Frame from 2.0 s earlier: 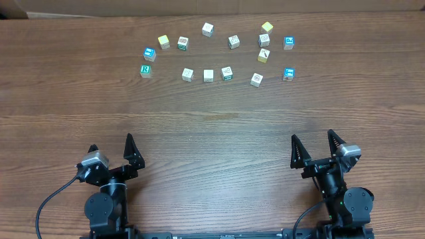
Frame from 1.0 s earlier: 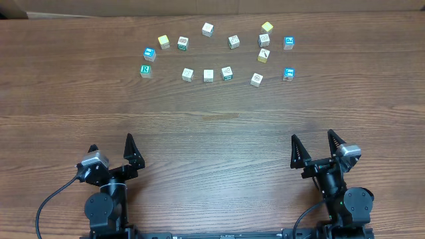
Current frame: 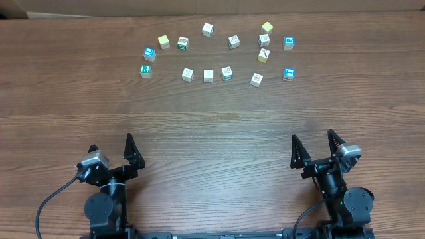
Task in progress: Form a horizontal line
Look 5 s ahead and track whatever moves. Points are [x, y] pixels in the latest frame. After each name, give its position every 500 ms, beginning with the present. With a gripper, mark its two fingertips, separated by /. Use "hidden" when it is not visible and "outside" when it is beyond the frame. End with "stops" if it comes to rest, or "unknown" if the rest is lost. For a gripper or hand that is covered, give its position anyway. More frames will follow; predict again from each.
robot's left gripper: [96, 146]/[128, 136] [96, 146]/[128, 136] [96, 146]/[128, 136] [96, 146]/[128, 136] [96, 146]/[128, 136] [96, 146]/[128, 136] [85, 136]/[123, 129] [86, 91]/[128, 89] [118, 66]/[128, 65] [121, 67]/[146, 60] [118, 76]/[149, 69]

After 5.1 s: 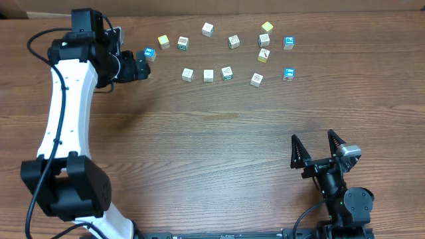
robot's left gripper: [120, 78]/[147, 71] [136, 72]/[136, 72] [125, 74]/[156, 68] [106, 74]/[136, 63] [80, 67]/[113, 54] stops
robot's right gripper: [296, 136]/[328, 131] [296, 136]/[328, 131] [296, 136]/[328, 131] [292, 138]/[323, 129] [312, 116]/[350, 106] [316, 32]/[356, 33] [310, 29]/[338, 32] [312, 30]/[328, 31] [293, 45]/[318, 46] [287, 61]/[309, 63] [284, 69]/[303, 70]

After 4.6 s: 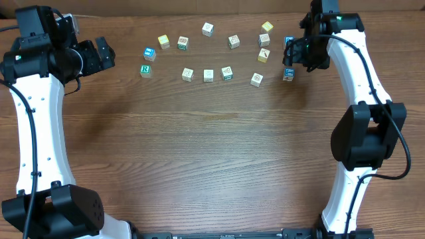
blue-topped letter block: [289, 74] [289, 74] [289, 74] [289, 75] [290, 77] hidden hidden hidden [287, 122] hidden hidden
robot's right gripper: [286, 64]/[308, 65] [284, 68]/[303, 70] [281, 74]/[301, 75] [287, 74]/[295, 75] [291, 71]/[297, 71] [317, 43]/[326, 43] [314, 72]/[321, 73] [290, 104]/[297, 104] [285, 123]/[292, 123] [288, 121]/[296, 121] [283, 121]/[301, 121]

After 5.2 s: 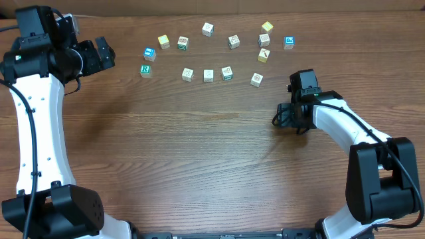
robot's right gripper: [282, 120]/[301, 119] [277, 60]/[299, 61] [215, 48]/[237, 43] [200, 72]/[221, 67] [201, 76]/[218, 73] [202, 71]/[216, 68] [200, 73]/[214, 70] [202, 77]/[218, 74] [204, 77]/[217, 75] [209, 77]/[214, 77] [227, 73]/[233, 72]

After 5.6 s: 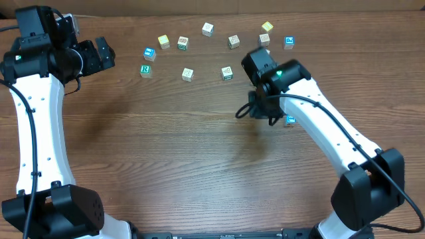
robot's right gripper: [265, 114]/[271, 113] [266, 125]/[272, 125] [263, 125]/[280, 125] [258, 102]/[269, 102] [255, 127]/[255, 127] [264, 128]/[265, 128] [265, 132]/[266, 132] [268, 129]/[269, 129] [272, 125]/[273, 125] stops

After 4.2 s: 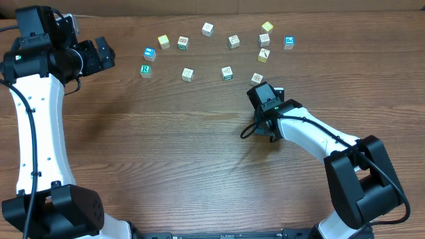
robot's right gripper: [271, 124]/[273, 124] [272, 124]/[274, 123] [274, 123]/[276, 123] [272, 139]/[272, 139] [279, 141]/[279, 141] [280, 135]/[280, 135] [284, 133]/[284, 133] [286, 130]/[286, 130] [277, 133]/[277, 133] [271, 131]/[271, 131] [279, 132]/[279, 132]

